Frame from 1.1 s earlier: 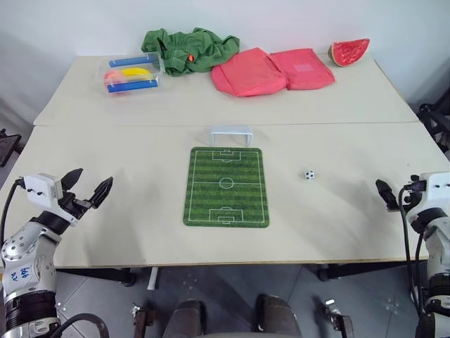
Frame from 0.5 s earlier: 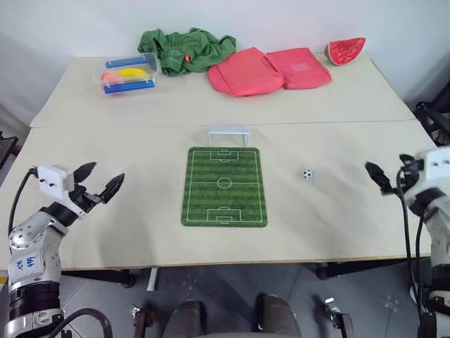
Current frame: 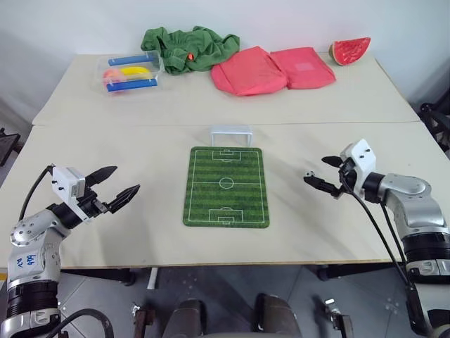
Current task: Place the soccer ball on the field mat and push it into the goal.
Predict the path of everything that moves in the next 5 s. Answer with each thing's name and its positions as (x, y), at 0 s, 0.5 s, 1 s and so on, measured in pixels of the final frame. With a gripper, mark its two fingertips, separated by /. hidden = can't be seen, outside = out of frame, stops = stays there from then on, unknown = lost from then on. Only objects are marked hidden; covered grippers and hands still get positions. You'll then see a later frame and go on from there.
small black and white soccer ball: (308, 174) (308, 174) (292, 179) (235, 202) (223, 209) (219, 214) (218, 216) (220, 216) (217, 211) (215, 180) (219, 132)
left gripper: (117, 167)/(140, 184) (116, 172)/(139, 190) (123, 177)/(143, 198) (143, 195)/(153, 224) (142, 198)/(153, 227) (141, 194)/(155, 223) (141, 189)/(155, 218) (141, 187)/(155, 216) (145, 190)/(157, 220) (145, 189)/(156, 218) (144, 183)/(157, 212)
right gripper: (304, 178)/(321, 159) (294, 181)/(308, 166) (282, 183)/(285, 175) (226, 209)/(226, 197) (216, 217)/(214, 205) (212, 223)/(210, 208) (212, 227)/(208, 204) (211, 210)/(207, 190) (213, 223)/(213, 220) (216, 184)/(216, 181) (238, 130)/(238, 127)

